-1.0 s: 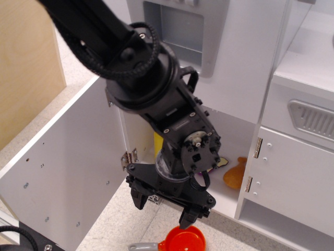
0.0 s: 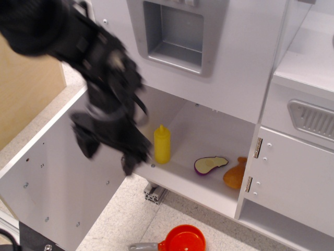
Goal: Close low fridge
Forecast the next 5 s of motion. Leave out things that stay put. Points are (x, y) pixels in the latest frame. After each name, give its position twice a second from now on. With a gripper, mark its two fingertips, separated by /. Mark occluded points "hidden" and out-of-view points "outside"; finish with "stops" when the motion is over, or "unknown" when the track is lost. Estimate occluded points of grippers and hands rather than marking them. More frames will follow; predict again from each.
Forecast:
white lower fridge door: (71, 167) (71, 167) (71, 167) (76, 169) (103, 179) (133, 173) (139, 172) (139, 172) (139, 172) (155, 167) (173, 159)
black robot gripper: (89, 158)/(128, 175) (57, 112)/(93, 127) (46, 117)/(79, 131) (57, 126)/(92, 139) (83, 136)/(120, 146) (102, 133)/(140, 142) (98, 140)/(137, 152) (79, 168)/(113, 183) (88, 184)/(122, 196) (118, 185)/(151, 193) (148, 179)/(182, 183)

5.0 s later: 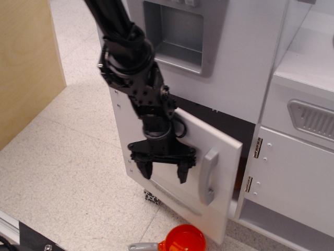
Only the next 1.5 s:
white lower fridge door: (173, 159) (178, 153) stops
black robot gripper: (148, 179)/(182, 183) (158, 177)/(191, 181) (162, 178)/(195, 181) (156, 179)/(189, 184)

